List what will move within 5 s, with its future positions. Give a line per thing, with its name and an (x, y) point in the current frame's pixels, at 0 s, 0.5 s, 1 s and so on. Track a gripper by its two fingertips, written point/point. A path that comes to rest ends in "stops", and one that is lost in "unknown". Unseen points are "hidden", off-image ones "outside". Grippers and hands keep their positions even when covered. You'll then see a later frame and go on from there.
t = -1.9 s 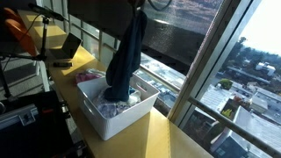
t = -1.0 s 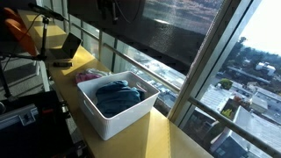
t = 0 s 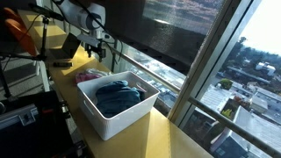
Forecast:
pink cloth: (87, 79) (87, 79) (87, 79) (88, 80) (98, 81) (103, 78) (98, 66) (103, 45) (119, 26) (127, 31) (122, 55)
white cloth: (97, 75) (97, 75) (97, 75) (98, 76) (103, 78) (109, 78) (106, 72) (111, 56) (128, 44) (138, 49) (136, 72)
gripper: (101, 62)/(91, 58) (102, 72)/(93, 67) (101, 80)/(92, 75) (99, 81)/(94, 77) (104, 80)/(104, 79) (111, 75)/(110, 75) (101, 61)/(100, 60) (104, 36)/(103, 36) (125, 8)/(124, 8) (132, 16)/(131, 15) (128, 42)/(127, 42)

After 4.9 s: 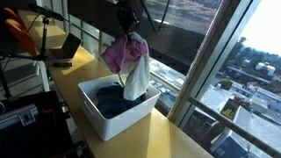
pink cloth: (123, 53) (115, 64) (111, 68) (110, 74) (113, 86) (117, 98) (119, 105) stops
white cloth: (136, 70) (132, 81) (130, 85) (128, 87) (126, 88) (125, 89) stops
gripper: (129, 40)/(128, 39) (120, 53)/(119, 52) (112, 56)/(111, 55) (114, 63)/(113, 62) (125, 73)/(121, 70) (129, 53)/(119, 47) (109, 53)/(97, 49) (95, 58)/(82, 56) (97, 61)/(82, 61) (111, 66)/(98, 68) (119, 70)/(108, 72)

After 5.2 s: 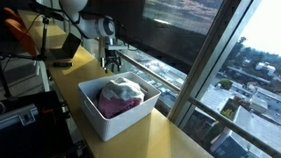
red plush vegetable with green leaves: hidden hidden hidden hidden hidden hidden hidden (106, 73) (117, 62) (128, 56) (130, 68)
gripper: (119, 71)/(108, 73) (116, 76)/(105, 77) (119, 84)/(107, 85) (116, 87)/(104, 87) (109, 86)/(97, 85) (108, 87)/(99, 86) (105, 88)/(103, 88) (106, 83)/(105, 83) (112, 58)/(111, 58) (135, 53)/(134, 53) (134, 73)/(133, 73)

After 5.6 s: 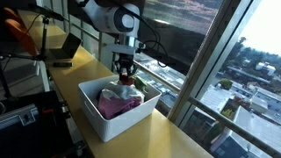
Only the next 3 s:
gripper: (128, 82)/(121, 80) (127, 80)/(114, 77) (124, 72)/(109, 69) (107, 55)/(95, 49) (104, 55)/(93, 48) stops

